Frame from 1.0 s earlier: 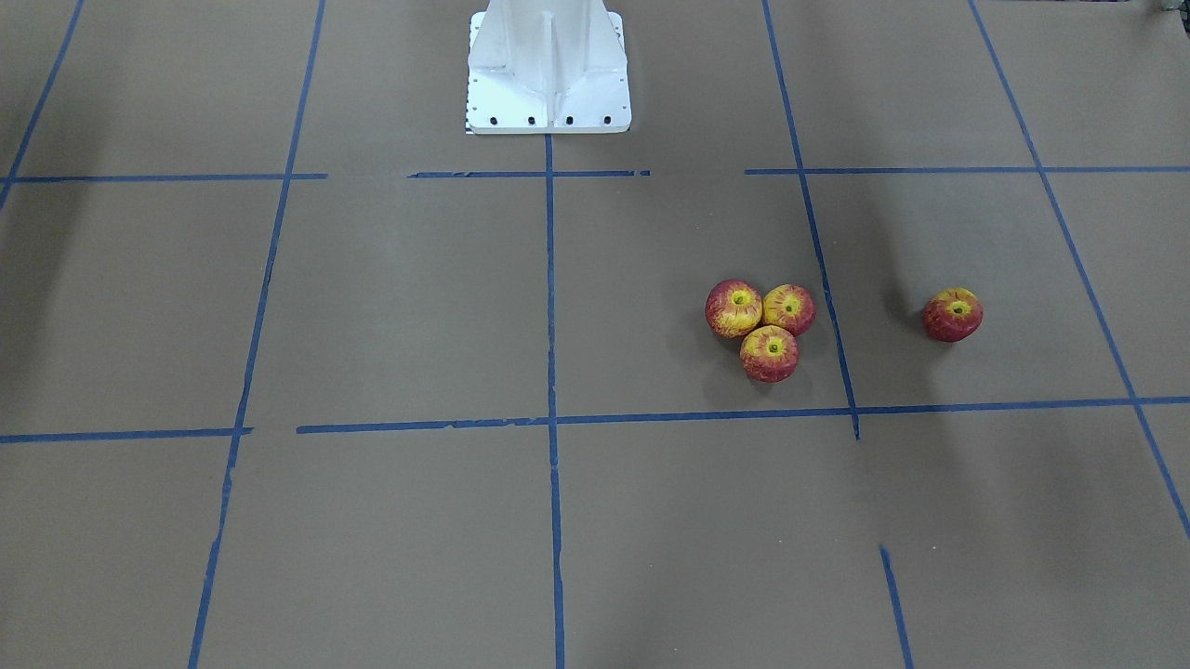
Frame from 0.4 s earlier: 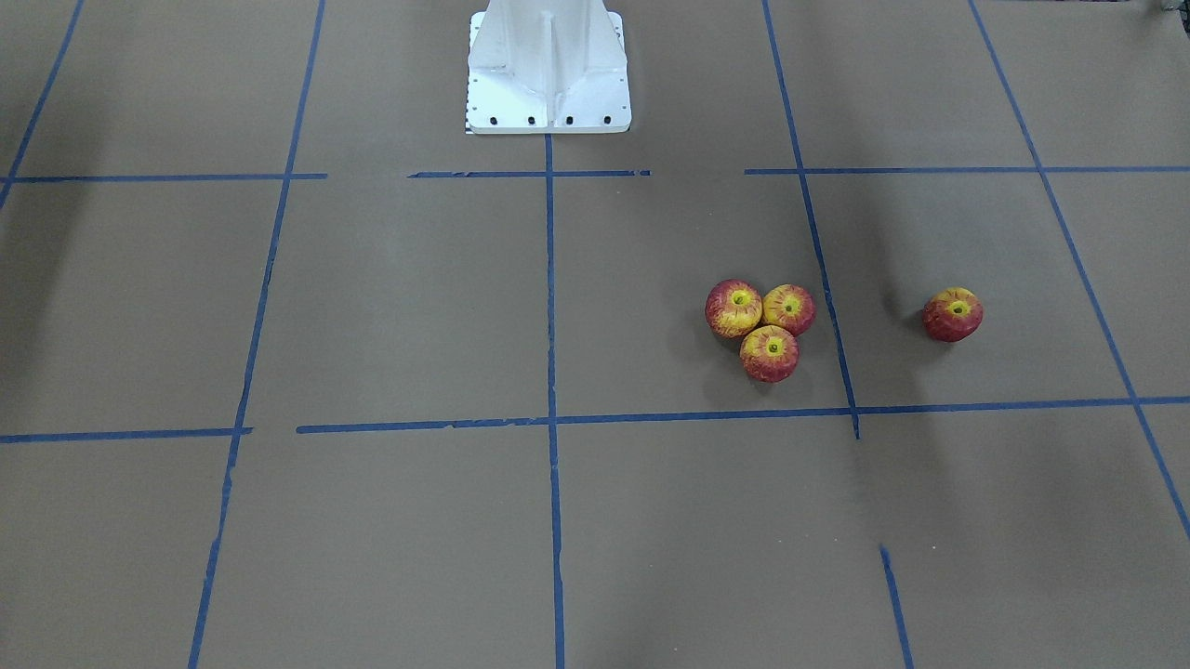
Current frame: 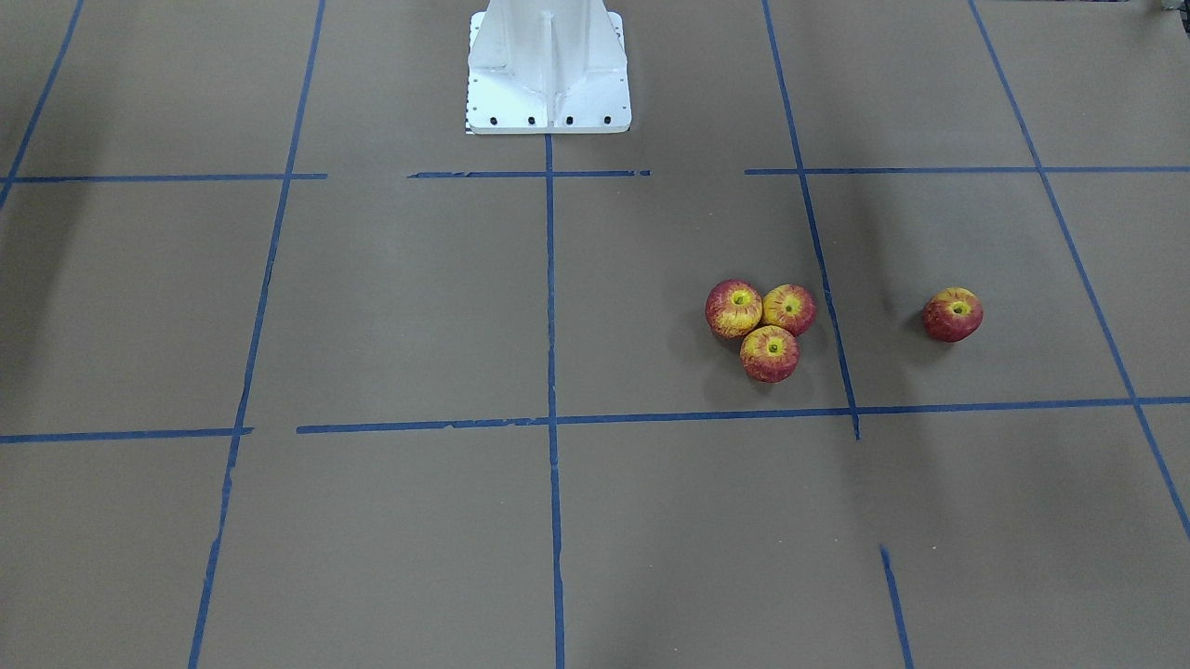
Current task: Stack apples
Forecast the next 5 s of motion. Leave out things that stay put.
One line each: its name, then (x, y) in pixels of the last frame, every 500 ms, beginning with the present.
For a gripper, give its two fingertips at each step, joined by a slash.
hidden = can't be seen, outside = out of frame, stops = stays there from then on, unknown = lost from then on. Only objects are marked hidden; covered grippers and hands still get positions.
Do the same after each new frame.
red and yellow apple: (952, 314) (952, 314) (952, 314) (952, 314) (952, 314) (952, 314) (932, 316) (885, 321) (842, 324) (816, 316) (789, 309)
robot's left gripper: outside outside/(1166, 291) (1080, 326)/(1010, 310) (1010, 326)/(943, 310) (990, 329)/(924, 312) (981, 334)/(918, 318) (965, 331)/(916, 320) (911, 336)/(860, 331) (854, 337)/(804, 334) (818, 328)/(769, 325) (809, 324)/(760, 321)

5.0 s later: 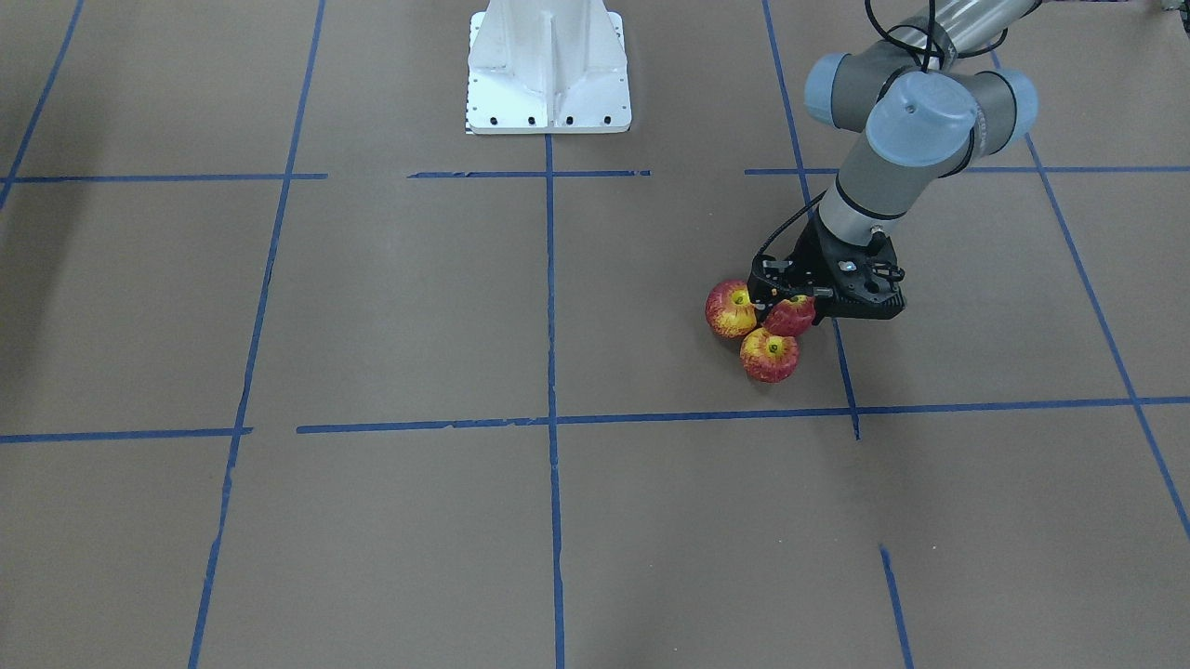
robot's left gripper: (809, 324)/(760, 321) (798, 319)/(750, 316) (799, 319)/(747, 315) (810, 314)/(745, 309) (951, 296)/(873, 291) outside/(1129, 253) outside outside outside stops

